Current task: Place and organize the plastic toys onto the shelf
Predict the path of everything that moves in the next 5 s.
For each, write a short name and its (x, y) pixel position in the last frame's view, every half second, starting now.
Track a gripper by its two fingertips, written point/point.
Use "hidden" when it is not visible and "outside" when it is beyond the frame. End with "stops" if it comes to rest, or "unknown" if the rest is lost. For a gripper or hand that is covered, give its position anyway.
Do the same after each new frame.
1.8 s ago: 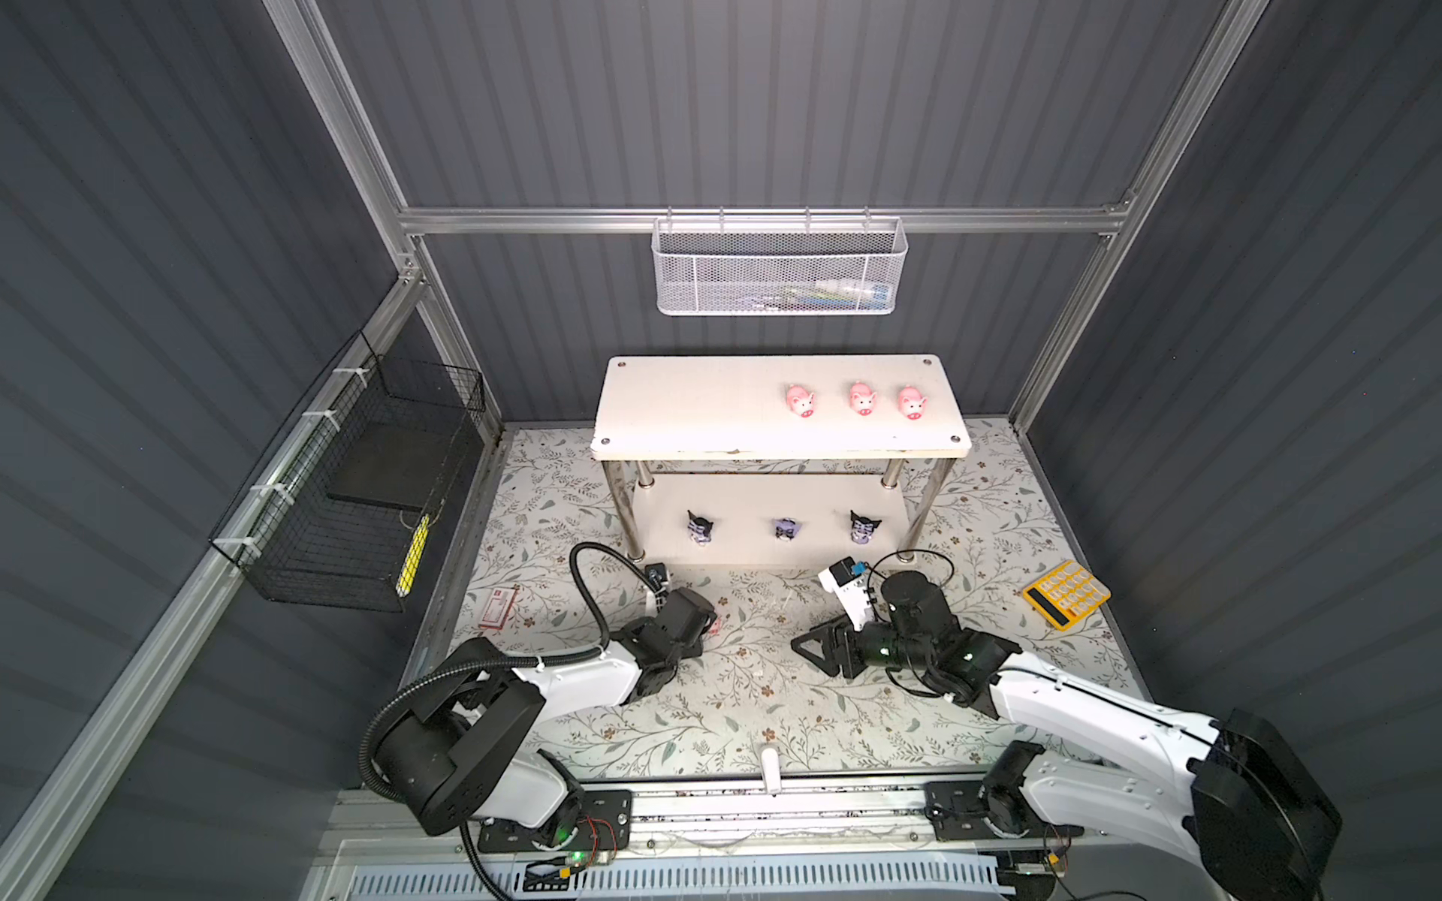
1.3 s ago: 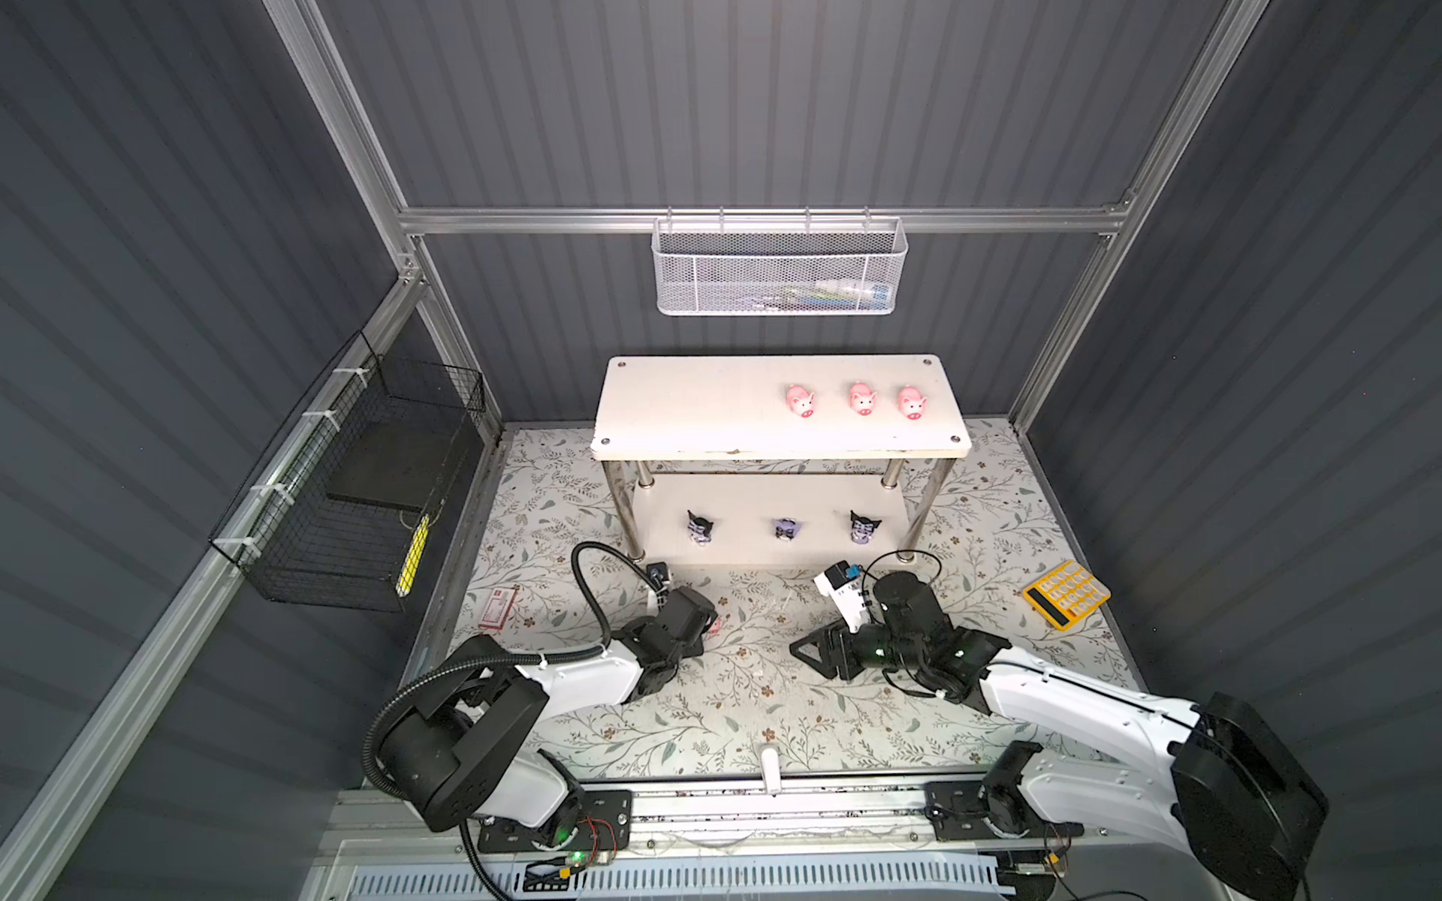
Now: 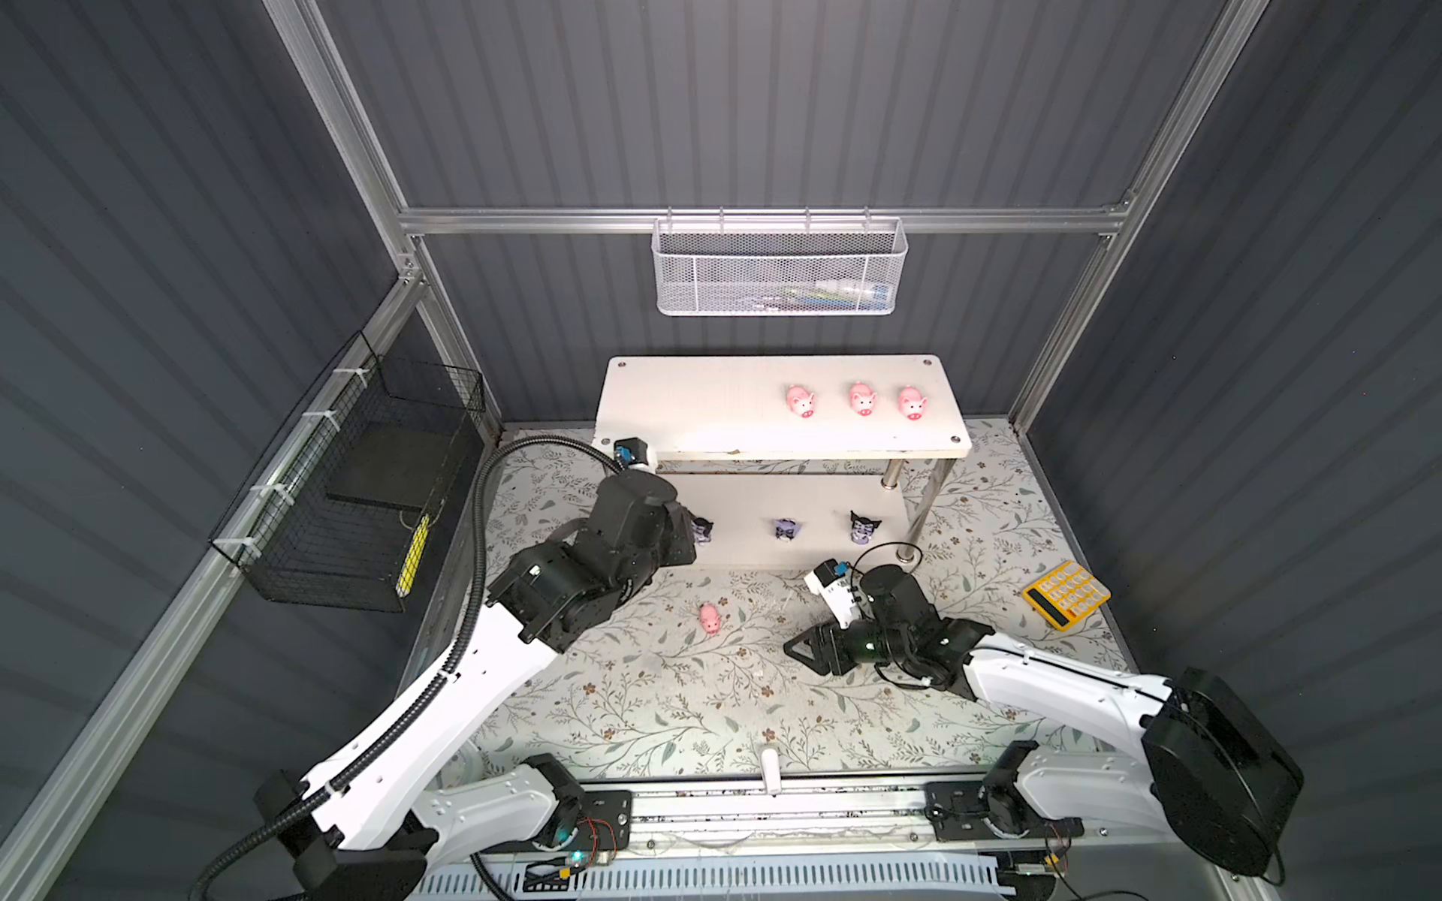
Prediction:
robot's left gripper: (665, 516)/(687, 514) (716, 443)/(738, 443) (734, 389)/(756, 388) (730, 389)/(752, 388) (718, 389)/(740, 388) (709, 387)/(747, 385) (692, 372)/(741, 369) (630, 420)/(681, 418) (614, 549)/(661, 553) (648, 615)/(691, 611) (673, 621)/(715, 616)

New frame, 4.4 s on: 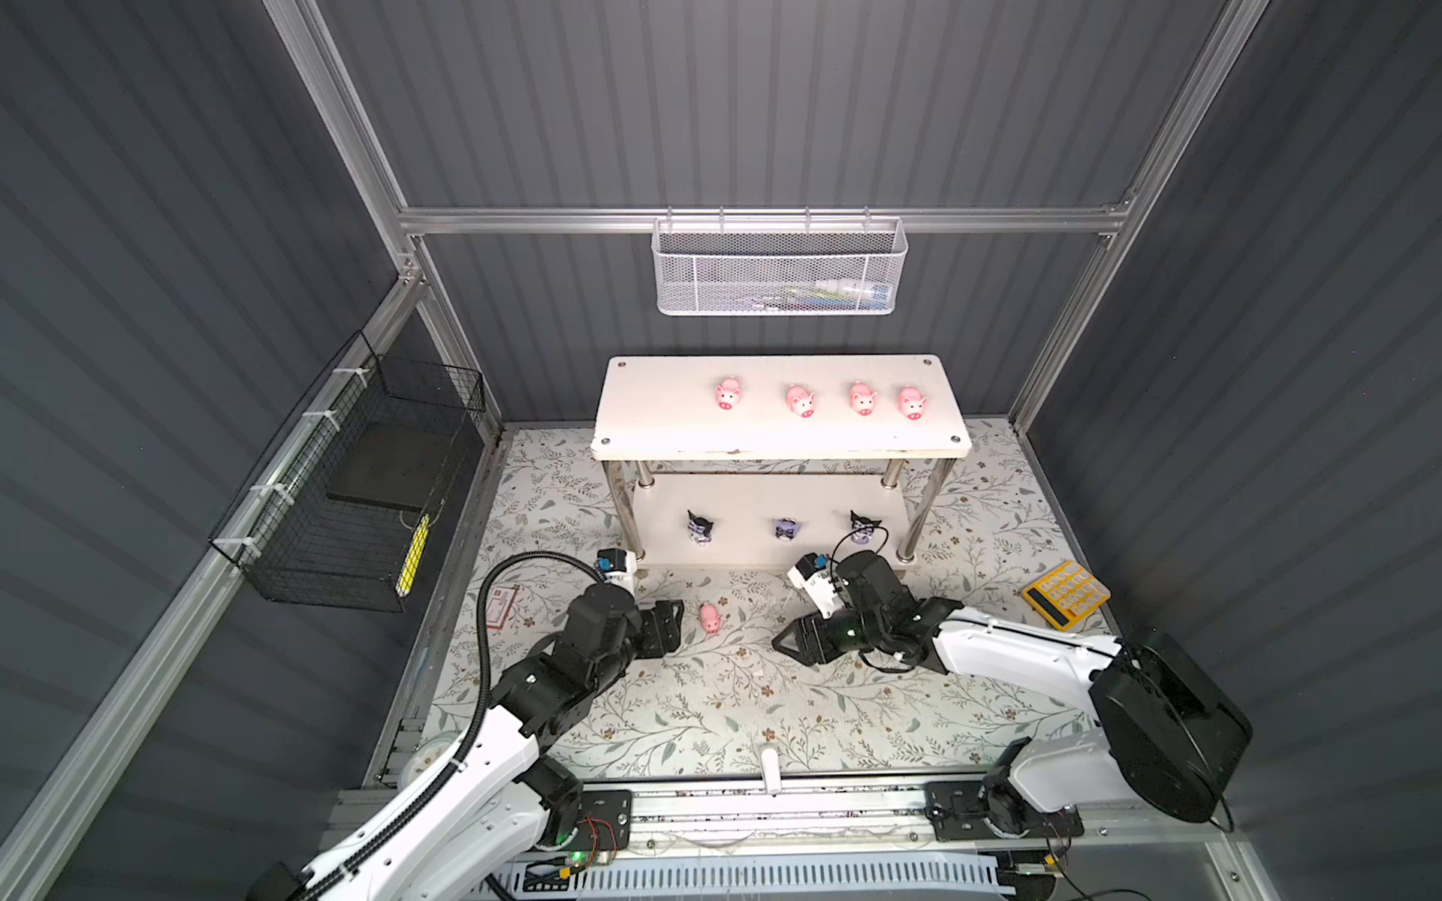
pink pig toy: (710, 617) hidden hidden hidden hidden hidden hidden hidden hidden (668, 534) (638, 581)
robot's left gripper: (641, 609)/(683, 605) (667, 620)/(710, 614) (686, 621)/(727, 615) (694, 619)/(734, 613) (704, 617)/(733, 613) (705, 620)/(723, 618) (703, 597)/(722, 594) (680, 547)/(703, 545) (661, 458)/(687, 459) (657, 418)/(680, 418) (623, 451)/(648, 449)

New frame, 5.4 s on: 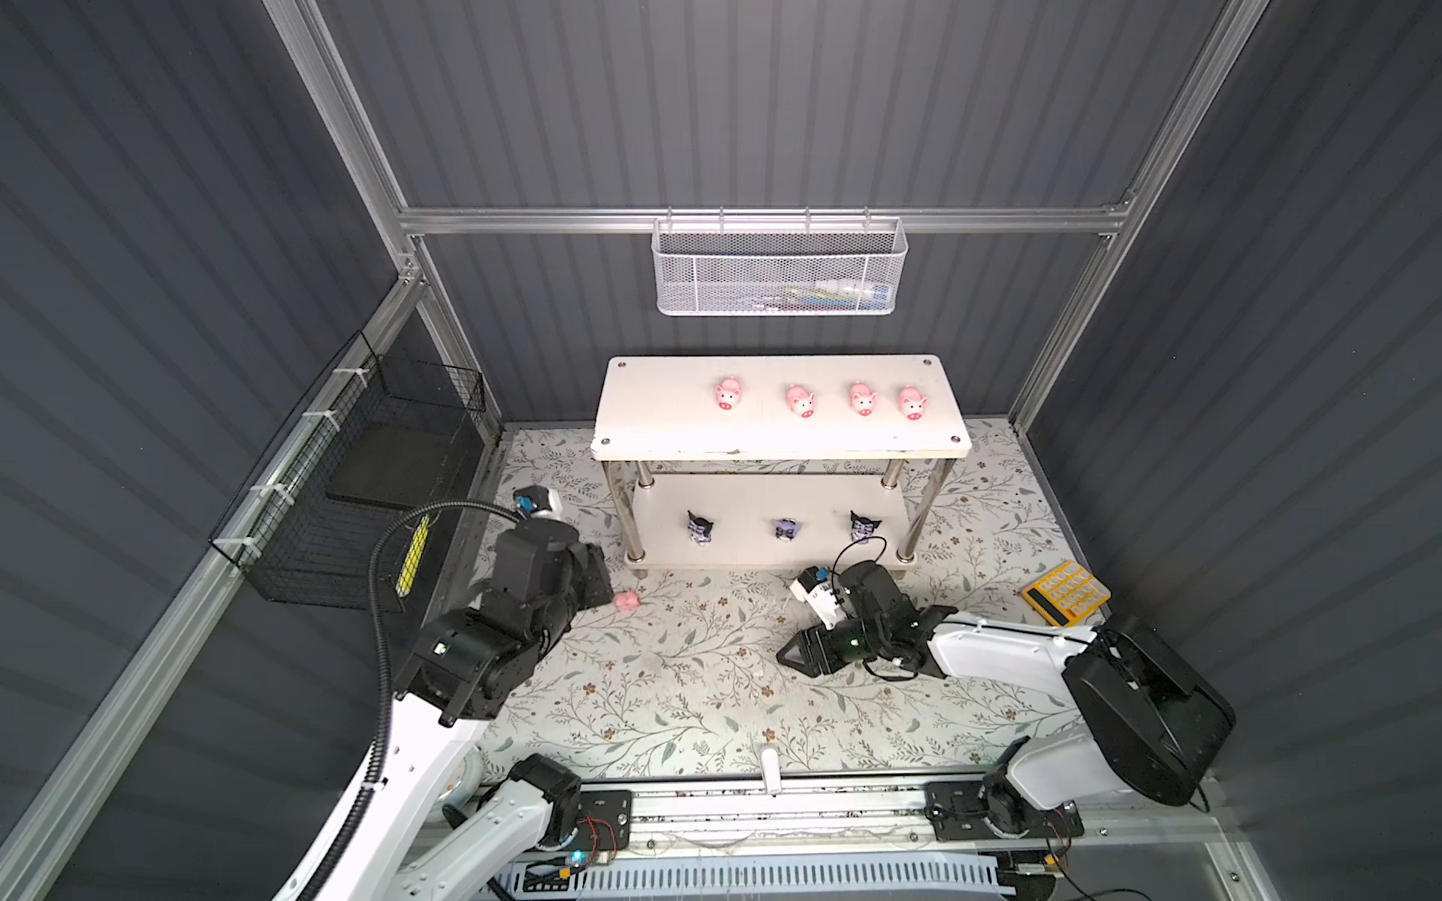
robot's left gripper: (580, 558)/(604, 552) (622, 624)/(627, 622) (623, 595)/(624, 594) (621, 594)/(622, 593) (622, 597)/(623, 597) (617, 621)/(618, 621) (614, 616)/(615, 615) (619, 585)/(620, 584) (622, 587)/(623, 586) (621, 592)/(622, 591) (618, 606)/(619, 606)

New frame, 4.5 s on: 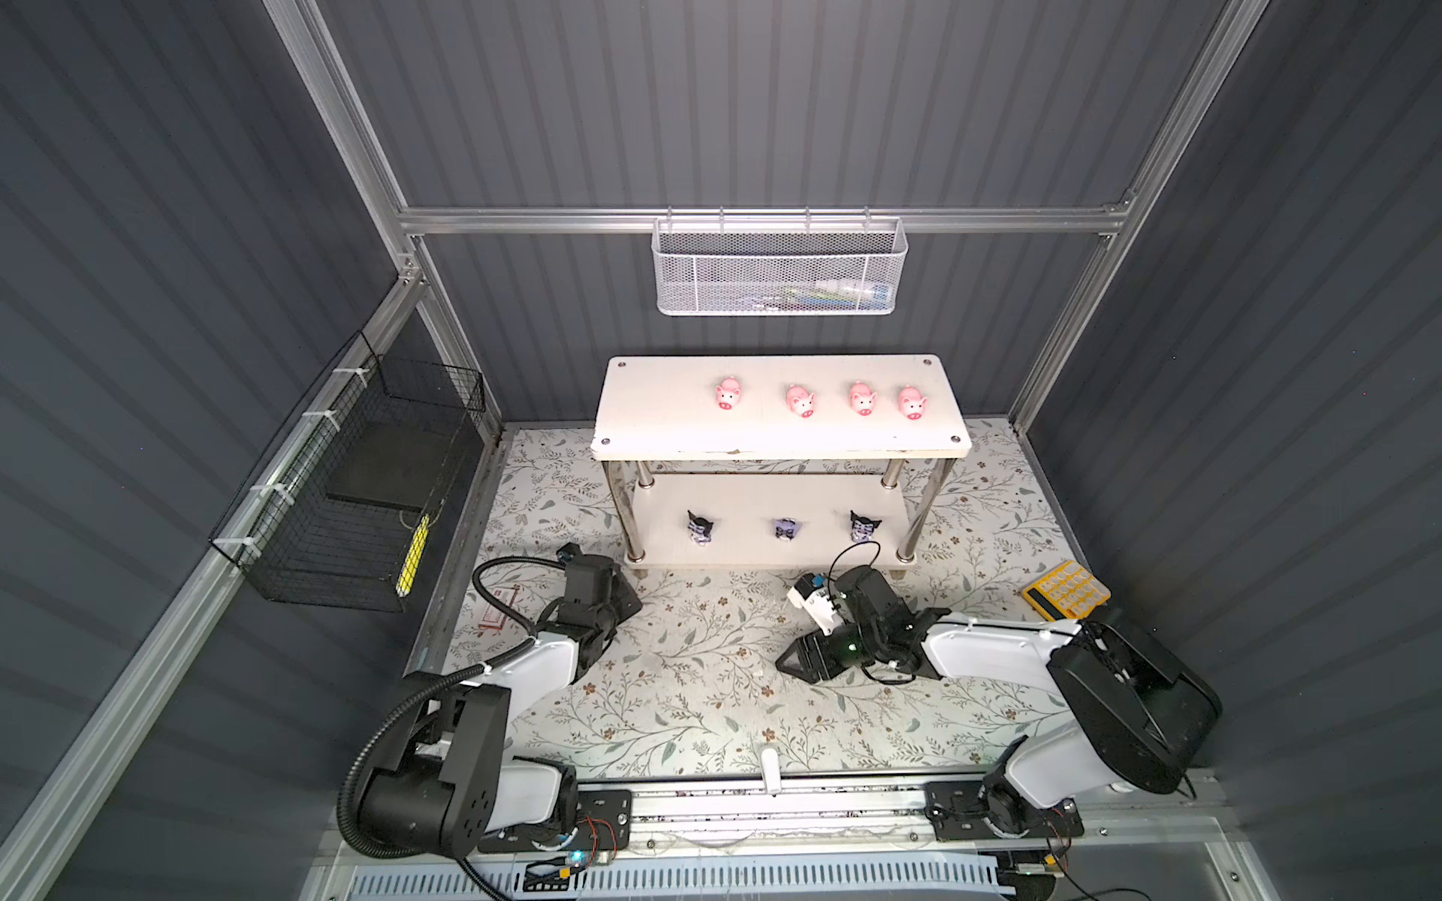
robot's left gripper: (621, 592)/(622, 591) (618, 606)/(619, 606) (609, 619)/(610, 618) (607, 633)/(624, 614) (615, 631)/(635, 612) (618, 621)/(638, 603) (621, 616)/(636, 602) (620, 618)/(634, 607) (627, 618)/(642, 611) (639, 631)/(654, 626) (636, 645)/(654, 640)

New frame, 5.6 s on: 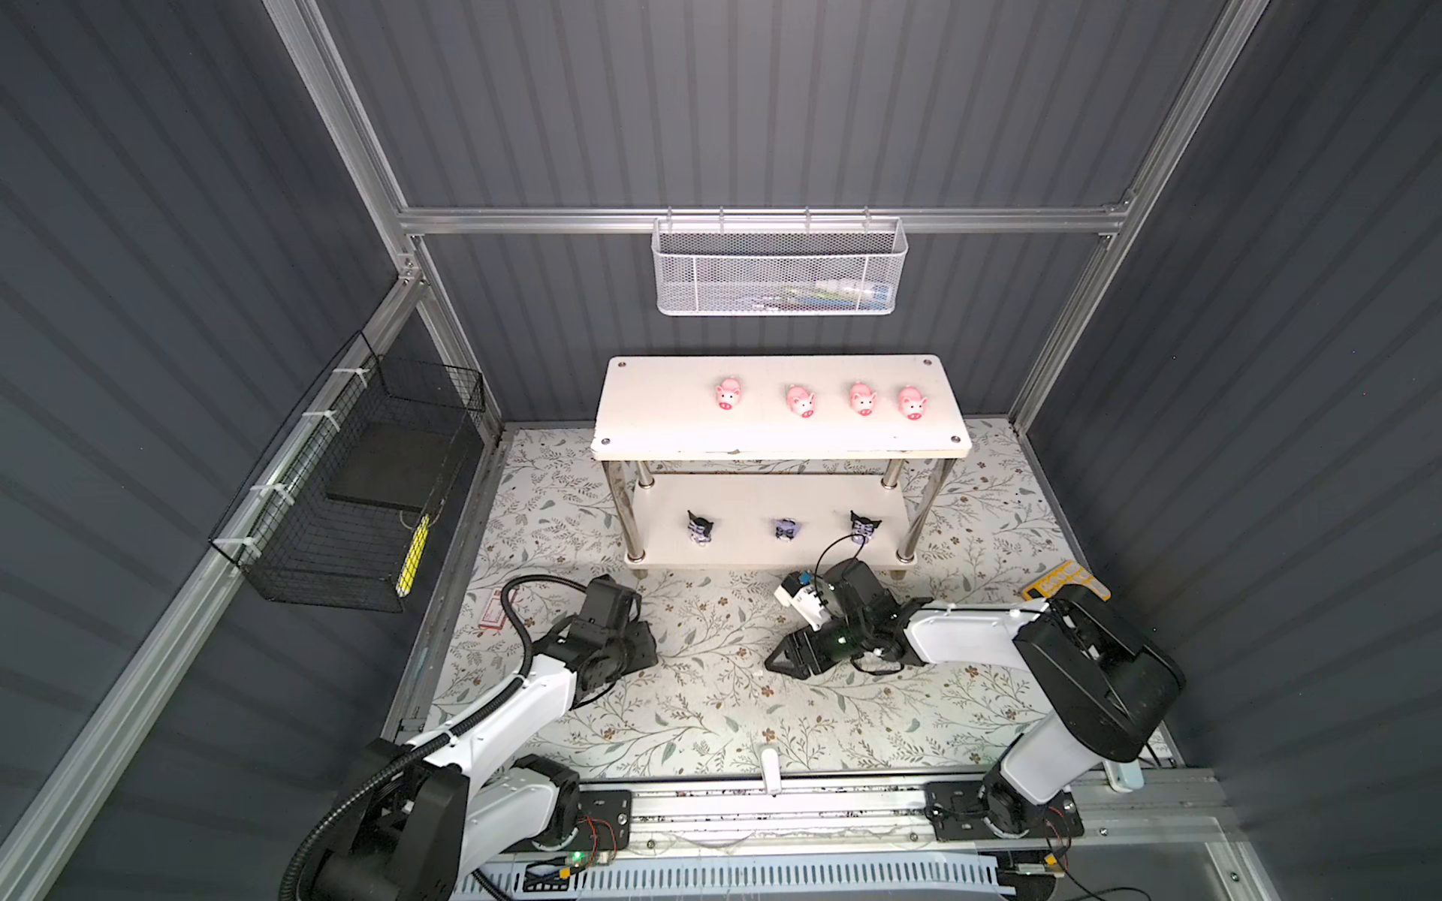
robot's left gripper: (627, 652)/(654, 643) (633, 648)/(659, 635) (638, 646)/(654, 640) (642, 609)/(654, 605) (624, 549)/(639, 546) (628, 482)/(643, 481) (663, 417)/(678, 418) (642, 401)/(656, 401) (648, 394)/(663, 395) (647, 394)/(668, 395) (644, 389)/(675, 390)

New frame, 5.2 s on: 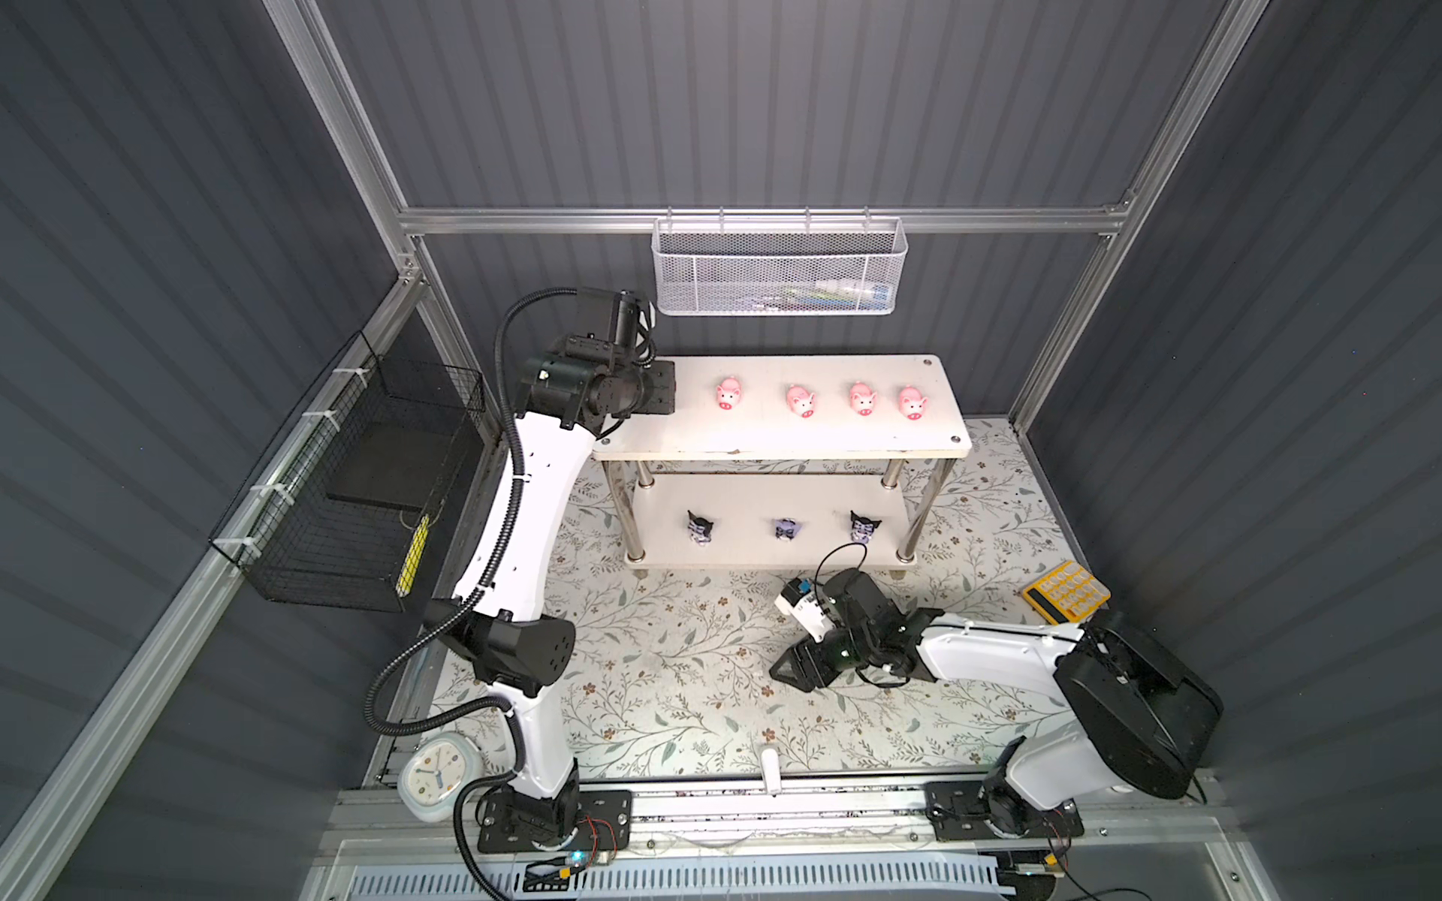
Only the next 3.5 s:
robot's left gripper: (642, 384)/(674, 385) (571, 370)/(615, 369) (538, 516)/(581, 505) (527, 577)/(572, 557) (518, 578)/(563, 559) (547, 560)/(592, 550) stops
robot's right gripper: (771, 671)/(789, 654) (771, 667)/(790, 651) (801, 629)/(824, 611) (904, 559)/(939, 558) (935, 555)/(973, 561) (959, 533)/(999, 545) (985, 529)/(1026, 544) (956, 534)/(1003, 543)

